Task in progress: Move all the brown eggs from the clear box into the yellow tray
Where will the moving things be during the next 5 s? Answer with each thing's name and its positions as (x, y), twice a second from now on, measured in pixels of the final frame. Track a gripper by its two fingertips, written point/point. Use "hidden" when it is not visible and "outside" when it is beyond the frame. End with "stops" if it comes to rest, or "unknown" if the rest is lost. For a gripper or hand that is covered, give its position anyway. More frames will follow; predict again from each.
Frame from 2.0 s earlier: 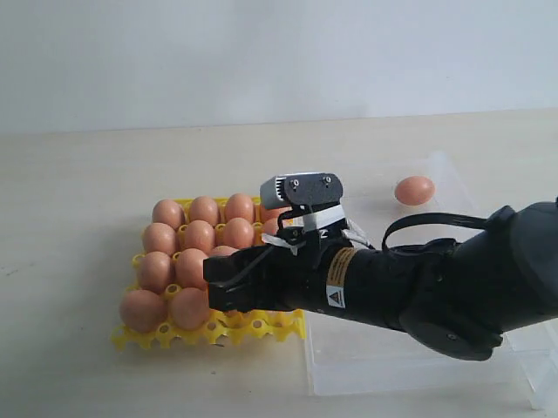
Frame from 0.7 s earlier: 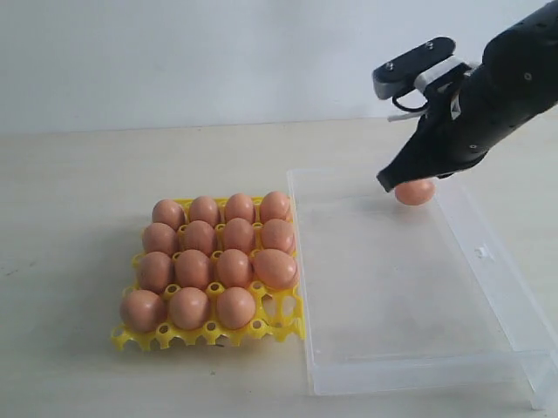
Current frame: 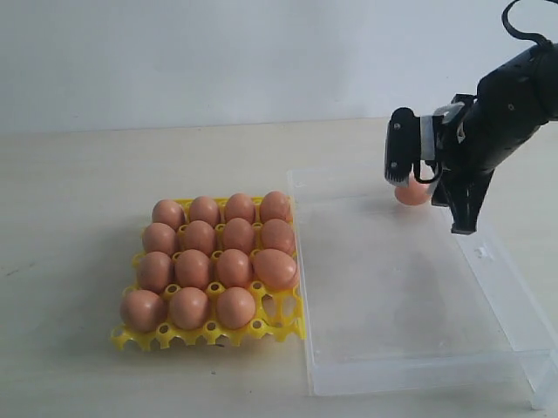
brown egg: (414, 190) (414, 190) (414, 190) (414, 190) hidden (316, 216) (284, 270) (277, 280) (276, 288) (279, 302) (279, 305)
robot's right gripper: (439, 203)/(438, 167) (418, 218)/(413, 174) (409, 219)/(406, 176) (409, 216)/(409, 182) (366, 179)/(398, 159) (286, 231)/(311, 212) (269, 280)/(288, 260) (258, 269)/(278, 253) (258, 280)/(277, 264) (257, 257)/(281, 243) (344, 81)/(378, 92)

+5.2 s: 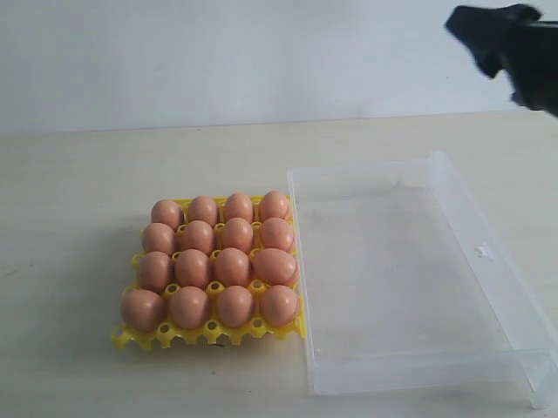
robot's right gripper: (453, 9)/(486, 33) outside outside outside outside outside outside stops

